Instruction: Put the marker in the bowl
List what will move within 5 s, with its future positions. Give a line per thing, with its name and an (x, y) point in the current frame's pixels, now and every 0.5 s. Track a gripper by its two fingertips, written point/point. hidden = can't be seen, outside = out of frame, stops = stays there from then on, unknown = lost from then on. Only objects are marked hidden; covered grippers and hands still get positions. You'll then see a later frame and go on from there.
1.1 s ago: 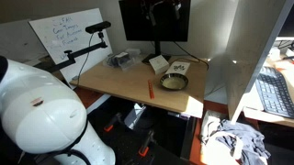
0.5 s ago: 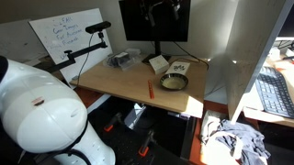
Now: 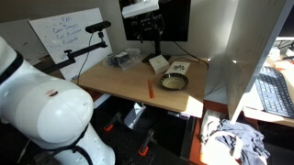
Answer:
orange marker: (151, 89) (151, 89) (151, 89) (151, 89) (151, 89) (151, 89) (151, 89) (151, 86) (153, 80) (162, 78) (172, 82)
gripper: (160, 39)/(143, 43) (152, 58)/(139, 60) (152, 58)/(139, 60) (151, 67)/(139, 69) (155, 76)/(144, 78) (155, 82)/(145, 84) (153, 84)/(148, 85) (150, 83)/(149, 83) (149, 72)/(148, 72) (160, 73)/(159, 73) (171, 76)/(170, 77)

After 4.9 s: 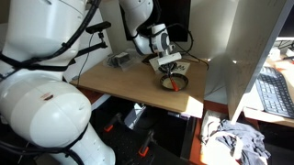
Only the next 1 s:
gripper: (170, 76)/(170, 77) (174, 74)/(168, 76) (166, 64)/(154, 66)

